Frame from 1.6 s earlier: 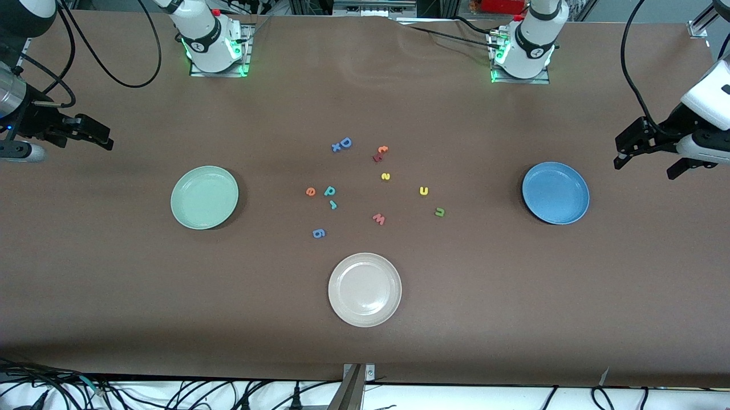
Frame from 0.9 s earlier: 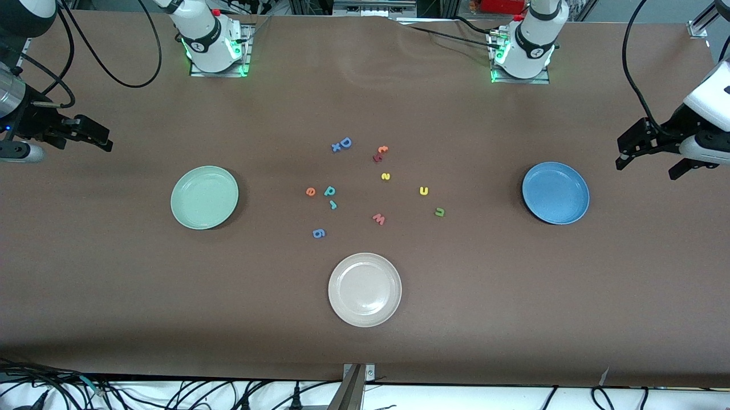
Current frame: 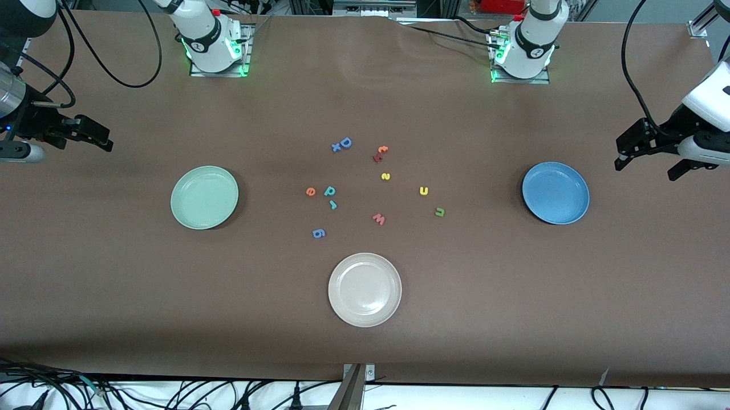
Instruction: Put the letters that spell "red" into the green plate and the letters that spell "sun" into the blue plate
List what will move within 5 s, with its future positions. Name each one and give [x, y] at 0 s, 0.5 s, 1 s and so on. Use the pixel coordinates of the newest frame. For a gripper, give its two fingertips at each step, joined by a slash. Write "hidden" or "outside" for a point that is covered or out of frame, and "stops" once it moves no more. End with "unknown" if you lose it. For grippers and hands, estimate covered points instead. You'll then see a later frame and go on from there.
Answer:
robot's left gripper: [617, 167]/[667, 176] [616, 150]/[663, 158] [615, 145]/[660, 148] stops

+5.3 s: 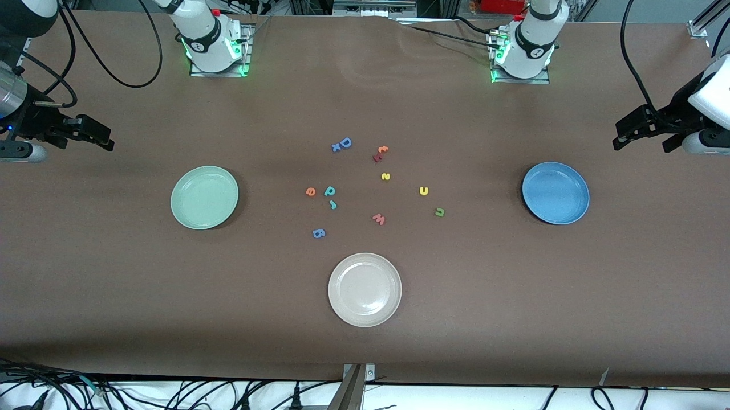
robot's left gripper: [615, 146]/[661, 148] [615, 146]/[661, 148] [615, 146]/[660, 148] [615, 145]/[661, 148] [615, 145]/[661, 148] [615, 146]/[661, 148] [614, 147]/[659, 149] [613, 147]/[659, 149] [582, 148]/[623, 148] [516, 165]/[551, 156] [477, 173]/[498, 149]
robot's right gripper: [68, 145]/[110, 147] [68, 145]/[110, 147] [69, 143]/[112, 145] [73, 142]/[115, 144] [96, 142]/[138, 146] [114, 147]/[156, 149] [130, 154]/[171, 156] [141, 161]/[181, 162] [174, 164]/[213, 163] [221, 172]/[257, 173] [262, 182]/[293, 186]

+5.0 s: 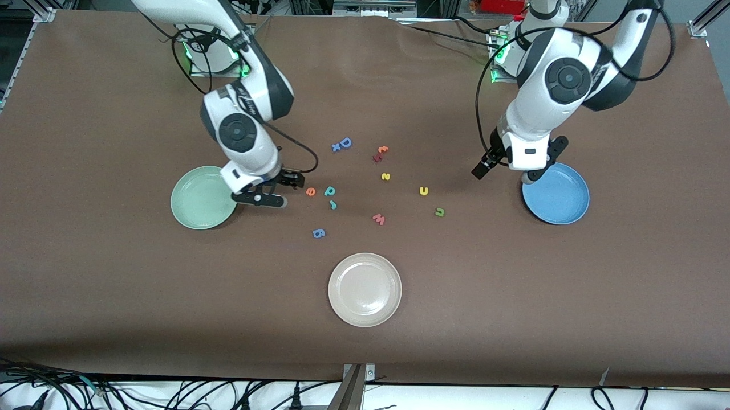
orange letter e: [310, 191] [310, 191] [310, 191] [310, 191] hidden hidden hidden hidden [204, 197] stops
robot's left gripper: [477, 173]/[498, 149] [462, 194]/[477, 169] [441, 201]/[453, 176] [441, 222]/[453, 198] [436, 226]/[448, 202] [438, 226]/[449, 203] [433, 223]/[443, 200] [435, 219]/[441, 206] [436, 217]/[440, 208] [470, 215]/[477, 207] [545, 196]/[556, 194]
robot's right gripper: [262, 182]/[294, 186] [296, 185]/[321, 194] [301, 189]/[318, 195] [307, 193]/[314, 195] [273, 199]/[282, 201] [202, 196]/[212, 196] [196, 195]/[207, 196] [202, 190]/[233, 191] [267, 184]/[296, 191] [309, 184]/[333, 196] [317, 185]/[337, 195]

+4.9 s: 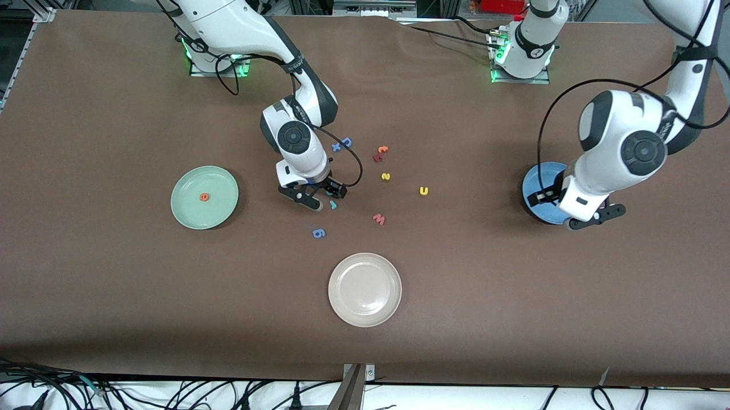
robot's left gripper: [539, 199]/[551, 196] [557, 193]/[569, 195] [561, 198]/[571, 200] [554, 197]/[576, 202] [515, 192]/[546, 195] [454, 177]/[485, 180] [430, 185]/[456, 188] [415, 187]/[437, 189] [416, 186]/[434, 189] stops
robot's right gripper: [316, 184]/[337, 195] [323, 188]/[336, 194] [323, 189]/[334, 194] [264, 193]/[276, 197] [204, 188]/[217, 190] [201, 186]/[230, 190] [242, 186]/[274, 189] [290, 193]/[321, 195] [323, 196]/[349, 197] [328, 201]/[342, 202] [330, 204]/[337, 204]

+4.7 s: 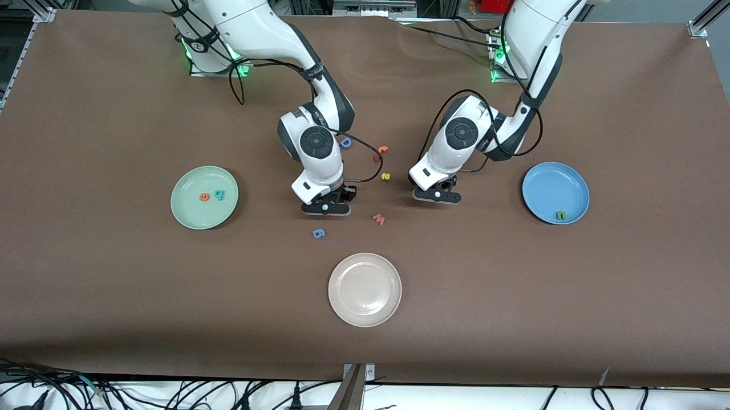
robot's left gripper: [419, 187]/[431, 188] [421, 187]/[429, 188] [424, 191]/[431, 192] [491, 209]/[499, 212] [547, 208]/[554, 212] [542, 198]/[552, 203] [530, 195]/[557, 211] [445, 167]/[477, 173] [400, 174]/[428, 163] [394, 194]/[408, 169] [395, 189]/[406, 162]
robot's right gripper: [328, 202]/[341, 202] [331, 204]/[334, 204] [306, 214]/[310, 214] [235, 203]/[238, 202] [192, 186]/[196, 185] [188, 186]/[205, 183] [155, 192]/[191, 184] [134, 170]/[175, 168] [124, 155]/[165, 155] [74, 138]/[117, 142] [65, 129]/[110, 131]

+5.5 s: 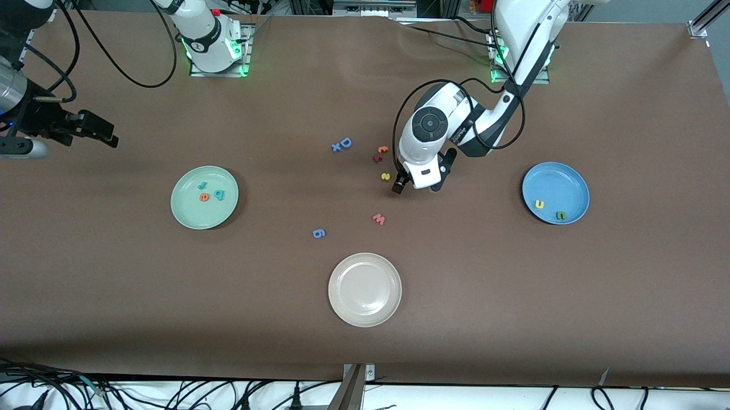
robot's left gripper: [398, 186]/[411, 160] [395, 187]/[402, 160] [401, 187]/[400, 160] [390, 186]/[387, 159] [389, 191]/[387, 167] [387, 189]/[385, 169] [384, 182]/[384, 175] [386, 183]/[387, 176] [433, 186]/[438, 181] [478, 187]/[486, 184] [523, 183]/[532, 184]

